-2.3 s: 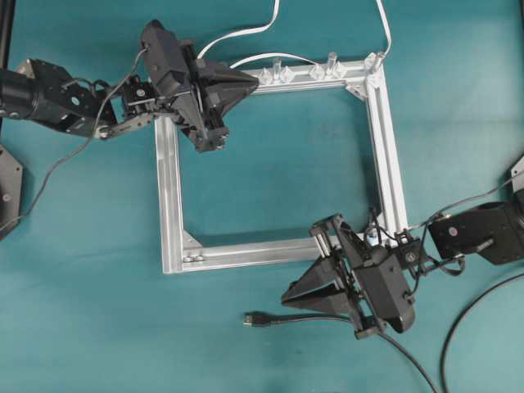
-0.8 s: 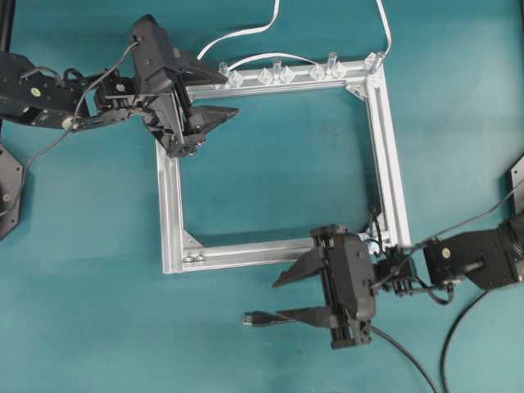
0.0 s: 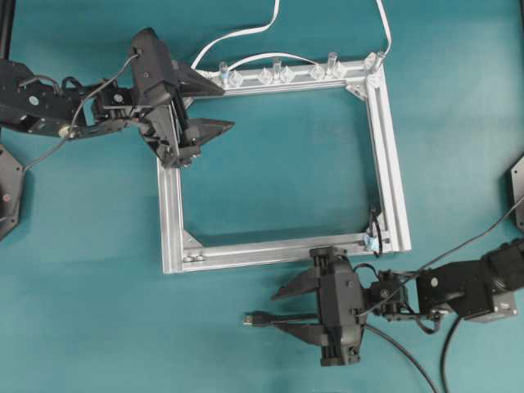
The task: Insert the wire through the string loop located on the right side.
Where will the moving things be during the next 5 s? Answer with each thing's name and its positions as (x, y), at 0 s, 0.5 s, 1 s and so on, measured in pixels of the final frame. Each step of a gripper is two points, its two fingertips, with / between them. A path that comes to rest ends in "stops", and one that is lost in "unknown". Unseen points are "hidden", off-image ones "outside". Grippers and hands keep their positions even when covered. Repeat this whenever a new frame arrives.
black USB cable: (393, 341) (393, 341) (393, 341) (393, 341) (394, 339) (397, 335) (400, 329) (403, 323) (415, 316) (440, 307) (452, 307)
robot's left gripper: (220, 88)/(233, 128) (215, 95)/(227, 135) (213, 96)/(226, 136) (213, 96)/(226, 136) (213, 97)/(226, 137) (214, 97)/(226, 136) (213, 104)/(225, 144) (213, 108)/(224, 148) (212, 109)/(223, 149) (210, 112)/(221, 152) (211, 114)/(222, 153)
robot's right gripper: (271, 332)/(270, 297) (271, 336)/(270, 300) (271, 339)/(270, 304) (276, 327)/(275, 321) (274, 326)/(273, 320) (277, 313)/(277, 306) (276, 310)/(275, 303) (274, 313)/(273, 306) (288, 308)/(287, 301) (316, 297)/(315, 290) (351, 287)/(350, 280)

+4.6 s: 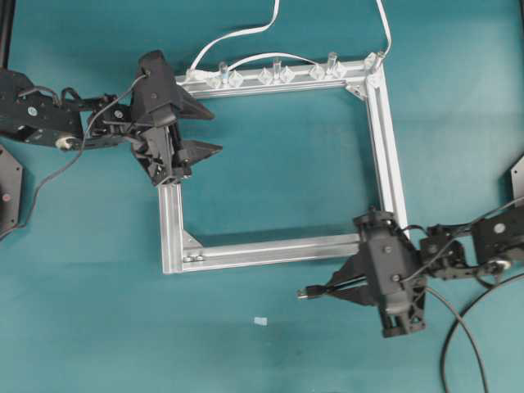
black USB cable: (447, 305) (453, 308) (460, 311) (464, 312) (467, 310) (469, 306) (470, 305) (472, 304) (476, 301) (479, 298) (479, 297)
robot's left gripper: (210, 113)/(221, 152) (212, 113)/(223, 153) (214, 112)/(225, 152) (217, 111)/(228, 150) (219, 110)/(230, 150) (219, 110)/(230, 150) (220, 110)/(231, 150) (220, 109)/(231, 149) (221, 109)/(232, 148) (224, 108)/(235, 148) (226, 111)/(236, 151)
robot's right gripper: (326, 294)/(325, 287) (359, 287)/(358, 280) (402, 277)/(400, 270) (426, 268)/(424, 261) (431, 263)/(429, 256) (423, 240)/(421, 233) (422, 235)/(420, 229) (423, 235)/(421, 229) (422, 235)/(421, 228) (414, 234)/(412, 228) (395, 237)/(393, 230)

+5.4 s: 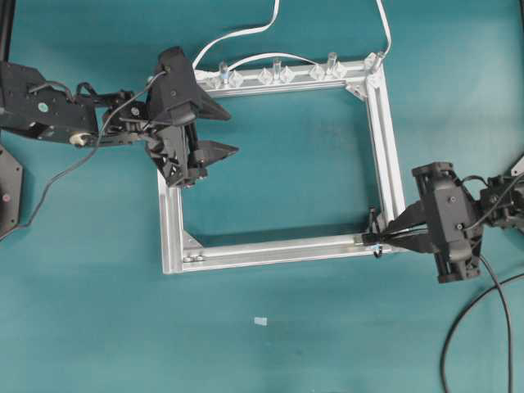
black USB cable: (477, 299) (476, 300) (476, 300) (476, 300) (476, 300) (476, 300) (476, 300) (476, 300) (476, 300) (476, 300) (481, 288)
robot's left gripper: (227, 113)/(237, 154) (228, 119)/(237, 160) (247, 174)/(248, 219) (263, 217)/(263, 261) (304, 219)/(306, 263) (358, 209)/(363, 253) (357, 222)/(361, 265) (370, 225)/(374, 267) (365, 235)/(367, 252) stops

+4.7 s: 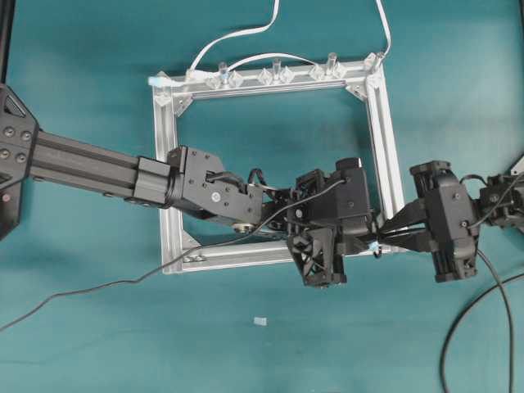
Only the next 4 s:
black USB cable: (476, 300) (484, 280) (452, 283) (419, 287) (399, 280) (388, 270) (387, 266) (385, 263) (384, 260)
robot's left gripper: (364, 234)/(366, 251) (360, 237)/(362, 254) (330, 234)/(332, 251) (270, 227)/(271, 244) (232, 223)/(233, 240) (180, 226)/(181, 243) (144, 242)/(146, 259) (140, 250)/(140, 269) unknown
robot's right gripper: (381, 238)/(380, 231) (397, 255)/(390, 210) (407, 253)/(399, 207) stops

